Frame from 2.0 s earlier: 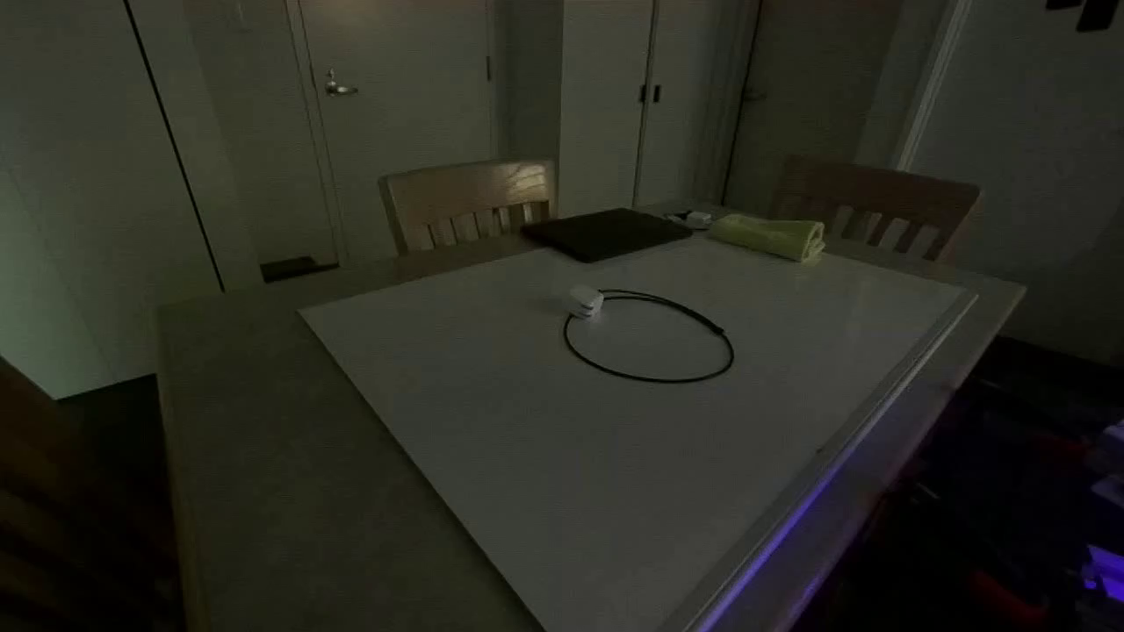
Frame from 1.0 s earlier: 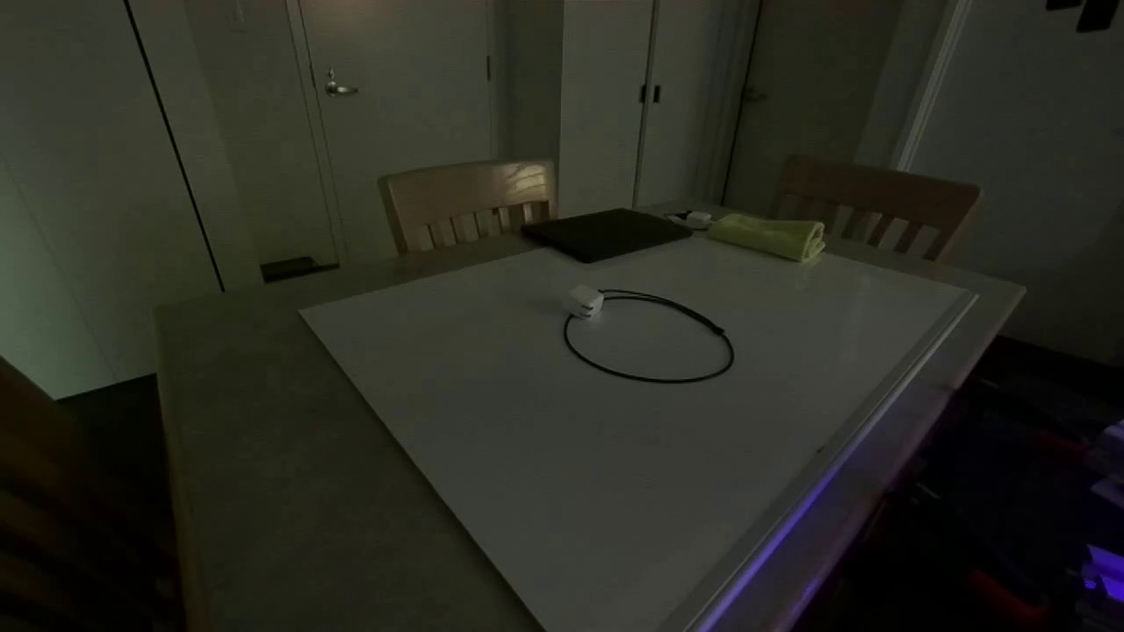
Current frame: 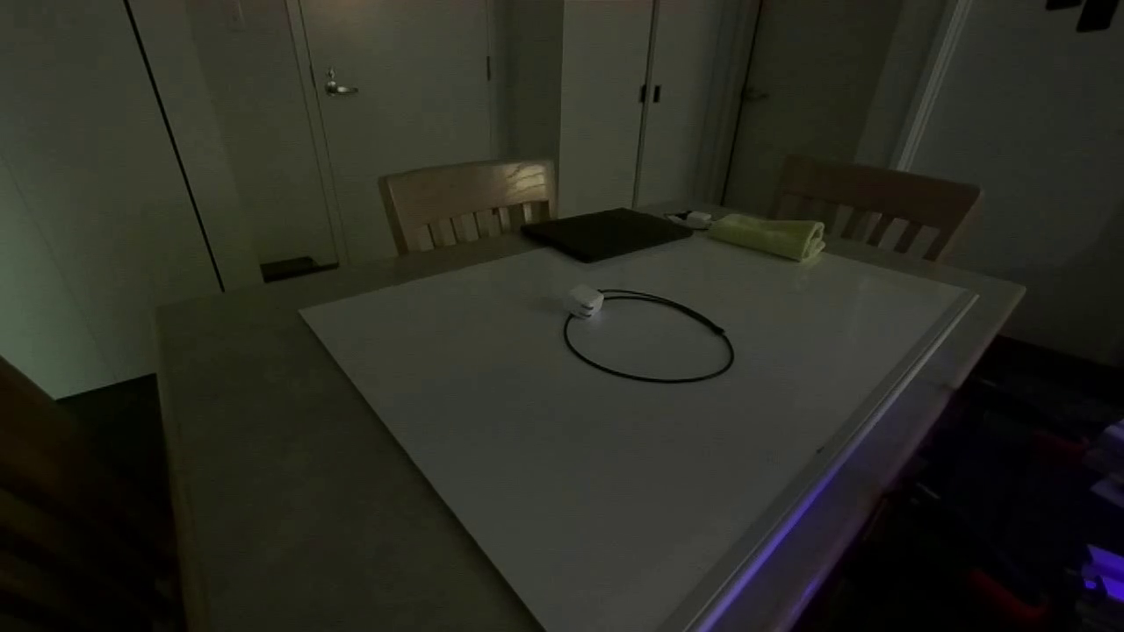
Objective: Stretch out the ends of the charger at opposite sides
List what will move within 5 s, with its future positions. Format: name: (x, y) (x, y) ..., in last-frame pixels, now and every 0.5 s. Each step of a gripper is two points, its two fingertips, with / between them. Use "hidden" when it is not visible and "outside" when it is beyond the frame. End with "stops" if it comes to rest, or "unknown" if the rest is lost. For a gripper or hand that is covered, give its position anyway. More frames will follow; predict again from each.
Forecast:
gripper: (1086, 26)/(1063, 6) (982, 59)/(973, 39) (903, 109)/(917, 91) (893, 109)/(913, 91) (822, 140)/(856, 130) (731, 177)/(776, 175) (661, 206)/(716, 205) (652, 213)/(707, 215) (597, 250)/(656, 264) (569, 270)/(626, 283) (550, 278)/(600, 293)

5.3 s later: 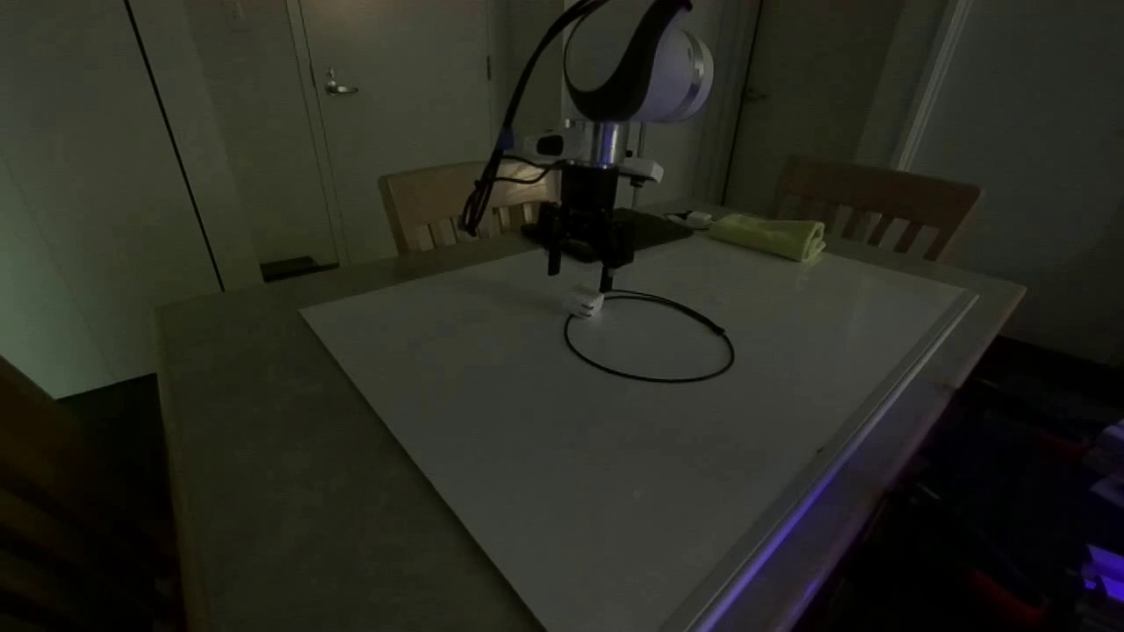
white charger with black cable: (641, 330) (641, 330) (641, 330) (641, 330) (641, 330) (641, 330) (642, 326) (642, 319) (643, 317) (648, 311) (651, 309)
gripper: (556, 276)/(604, 291) (570, 282)/(619, 295) (567, 289)/(616, 301) (566, 291)/(615, 304) (562, 292)/(611, 308) (564, 299)/(599, 313) (569, 302)/(596, 312) (581, 281)/(604, 293) (585, 268)/(604, 282) (619, 254)/(631, 270) (637, 247)/(643, 263)

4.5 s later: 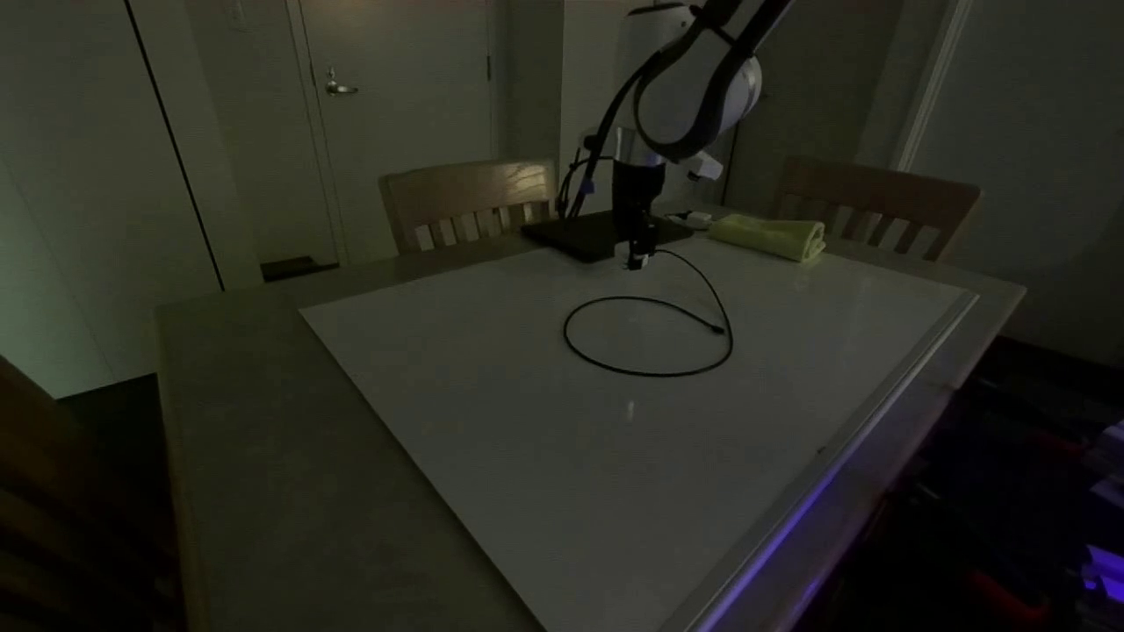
white charger with black cable: (648, 311) (651, 309) (659, 309) (664, 311) (672, 314) (678, 317) (682, 318) stops
gripper: (622, 253)/(633, 268) (639, 247)/(645, 263) (670, 245)/(668, 262) (681, 245)/(674, 262) (721, 249)/(705, 265) (738, 249)/(718, 264) (791, 262)/(764, 269) (799, 270)/(762, 269) (795, 254)/(746, 260) (767, 225)/(724, 240) (742, 251)/(707, 266)

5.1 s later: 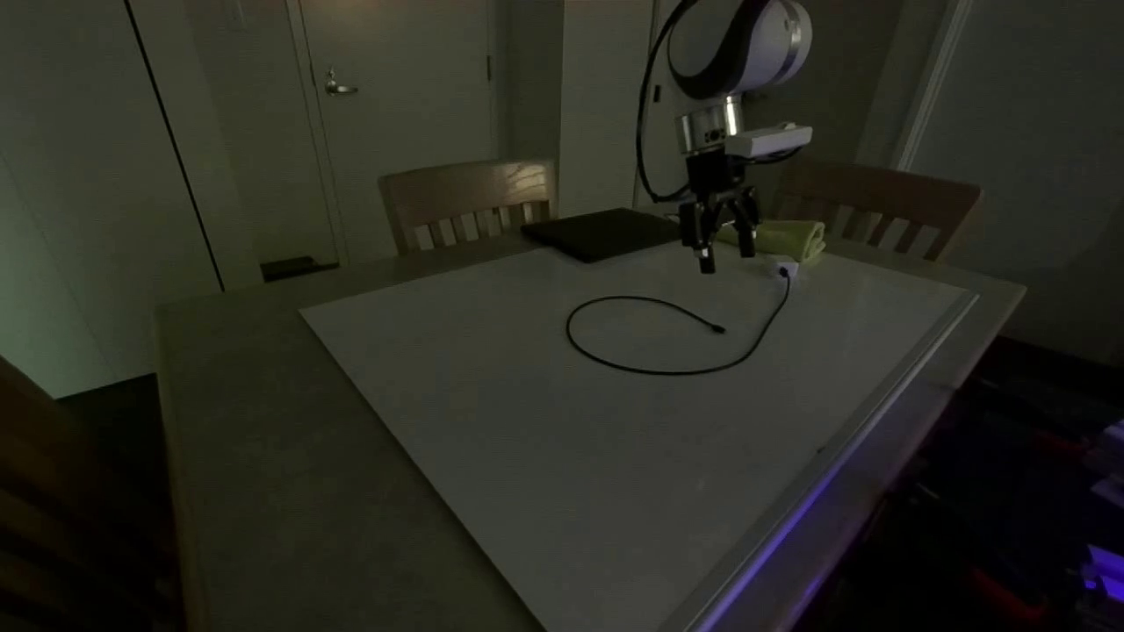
gripper: (745, 256)/(710, 272) (763, 271)/(730, 288) (768, 291)/(729, 309) (753, 311)/(703, 325) (743, 320)/(691, 330) (725, 320)/(679, 329) (720, 319)/(696, 324) (709, 322)/(708, 322) (693, 327)/(692, 328) (688, 327)/(687, 327) (680, 321)/(679, 322)

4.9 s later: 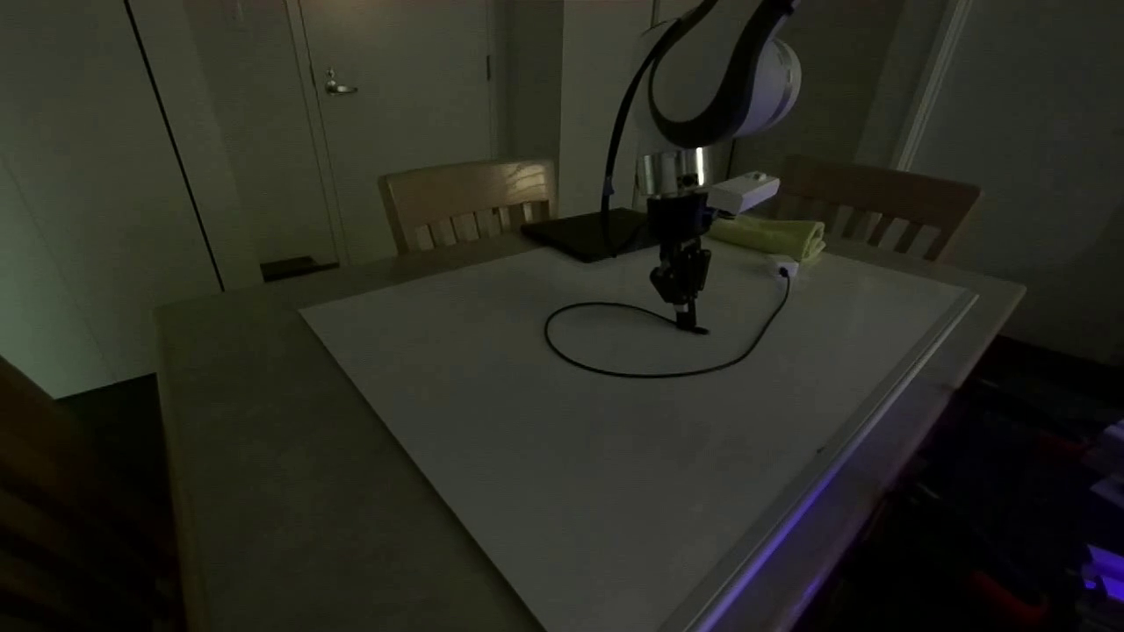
white charger with black cable: (676, 325) (658, 328) (650, 332) (641, 339) (627, 358) (624, 369) (621, 380) (619, 392) (615, 404) (612, 411) (609, 418)
gripper: (687, 326)/(686, 326) (643, 303)/(643, 304) (625, 304)/(625, 305) (597, 301)/(598, 302) (561, 327)/(561, 327) (550, 328)/(552, 328) (527, 346)/(529, 347) (524, 350)/(526, 351) (485, 371)/(488, 371) (469, 372)/(472, 372) (433, 383)/(436, 383)

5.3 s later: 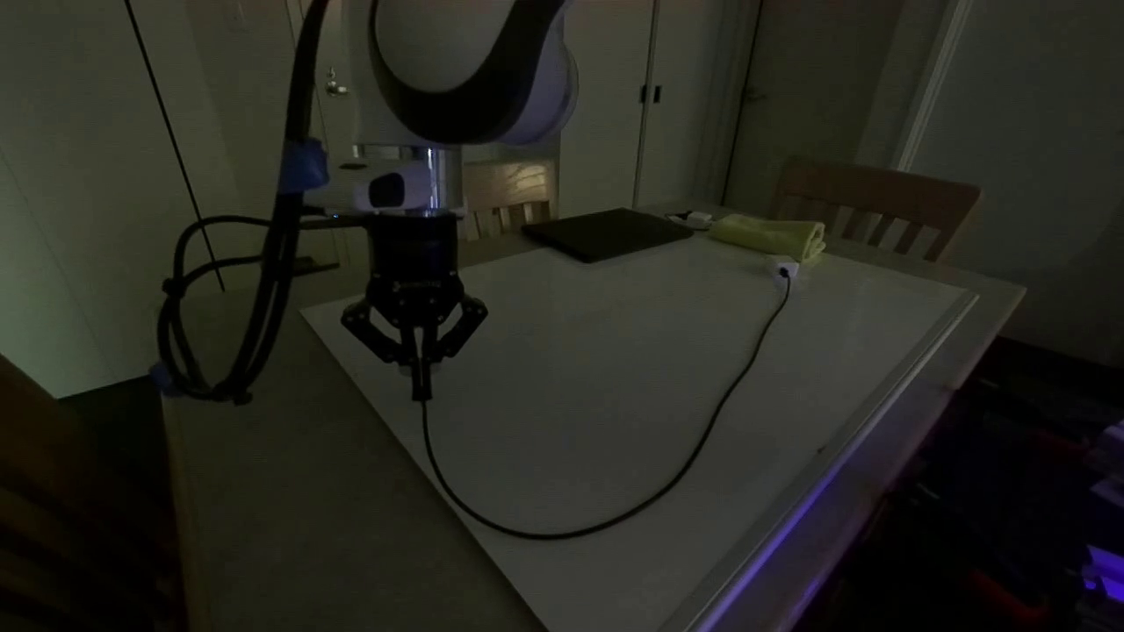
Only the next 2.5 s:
white charger with black cable: (608, 423) (594, 415) (577, 418) (566, 421) (548, 437) (548, 437)
gripper: (420, 395)/(423, 394) (384, 383)/(387, 383) (336, 403)/(339, 403) (300, 415)/(304, 415) (254, 418)/(298, 420) (287, 358)/(377, 365)

